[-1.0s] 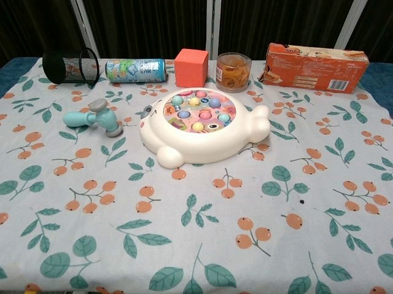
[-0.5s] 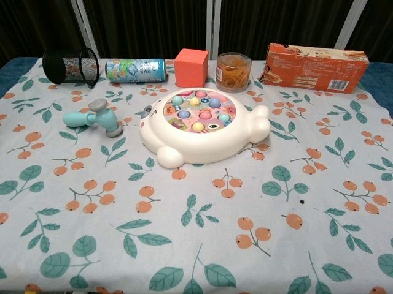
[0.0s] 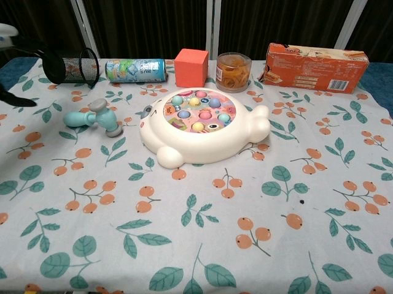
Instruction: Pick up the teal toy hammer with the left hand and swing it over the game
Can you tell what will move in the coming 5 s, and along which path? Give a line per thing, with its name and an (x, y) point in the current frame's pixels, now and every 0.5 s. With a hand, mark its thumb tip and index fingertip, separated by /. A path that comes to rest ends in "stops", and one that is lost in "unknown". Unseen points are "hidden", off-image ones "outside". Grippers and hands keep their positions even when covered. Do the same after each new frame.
teal toy hammer: (96, 118) (96, 118) (97, 117) (97, 117) (94, 118) (89, 109) (93, 88) (126, 76) (152, 73) (159, 81) (157, 83)
left robot hand: (36, 104)/(62, 75) (87, 128)/(105, 105) (97, 125)/(109, 105) (100, 125)/(109, 105) (98, 125)/(104, 108) (95, 115)/(99, 99) (102, 95)/(106, 77) (134, 82)/(137, 62) (162, 78)/(166, 59) (168, 88)/(171, 69) (166, 90)/(171, 70)

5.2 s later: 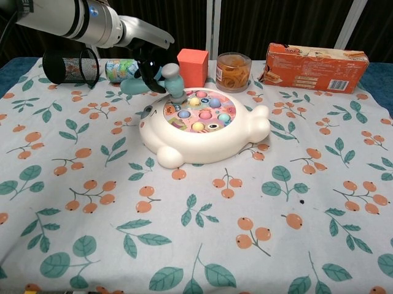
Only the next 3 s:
teal toy hammer: (157, 84) (126, 80) (106, 99) (95, 117) (94, 114) (86, 120) (82, 123)
left robot hand: (166, 91)/(171, 71) (136, 85)/(140, 65) (114, 104)/(121, 85) (99, 124)/(109, 106) (94, 120)/(106, 105) (87, 127)/(99, 107) (84, 129)/(97, 109)

